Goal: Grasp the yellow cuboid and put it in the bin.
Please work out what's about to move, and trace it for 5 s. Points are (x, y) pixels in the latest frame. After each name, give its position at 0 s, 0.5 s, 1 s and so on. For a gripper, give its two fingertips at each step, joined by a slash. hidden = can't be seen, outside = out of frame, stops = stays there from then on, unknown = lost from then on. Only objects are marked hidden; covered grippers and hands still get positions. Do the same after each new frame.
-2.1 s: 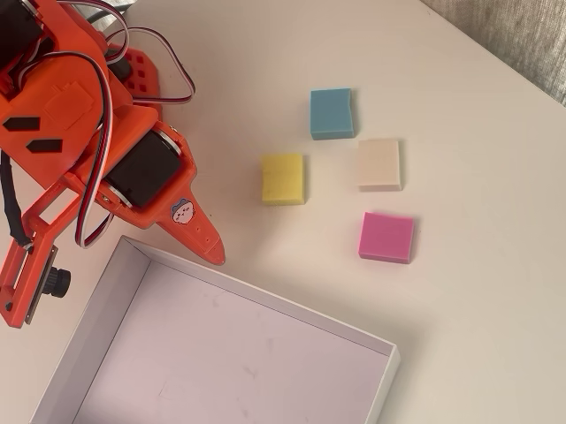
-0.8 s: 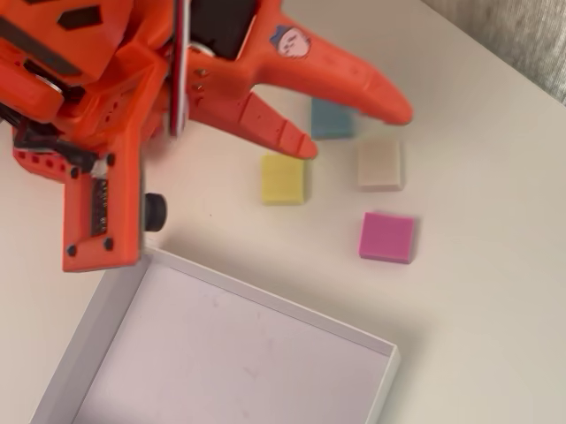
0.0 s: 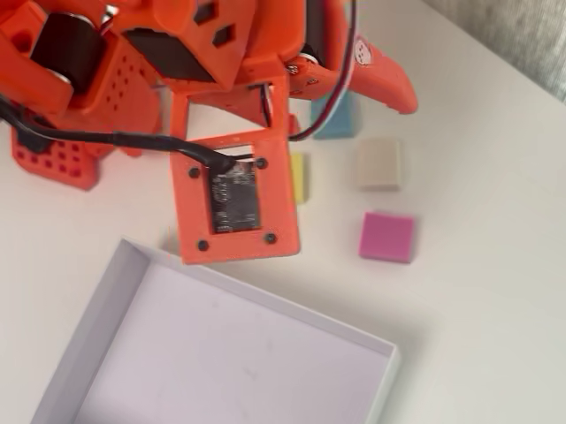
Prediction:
yellow cuboid: (283, 179) (283, 179) (283, 179) (283, 179) (283, 179) (283, 179) (281, 180) (271, 183) (265, 194) (273, 243) (281, 292)
gripper: (301, 127)/(396, 116) (271, 146)/(359, 122) (245, 180)/(330, 157) (231, 184)/(312, 164) (238, 192)/(317, 172) (244, 203)/(322, 185) (246, 203)/(305, 188) (250, 205)/(283, 196) (254, 205)/(277, 199) (355, 213)/(379, 203) (410, 202)/(434, 197)

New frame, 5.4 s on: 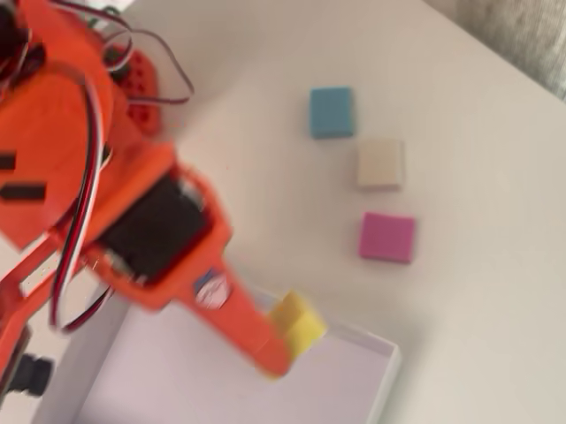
yellow cuboid: (287, 331) (285, 344) (240, 352) (229, 353) stops
gripper: (276, 348)/(290, 361) (231, 335)/(262, 364) (301, 328)/(390, 371) (390, 171)/(446, 123) (311, 220)/(364, 213) (281, 231)/(301, 234) (277, 228)/(277, 228) stops

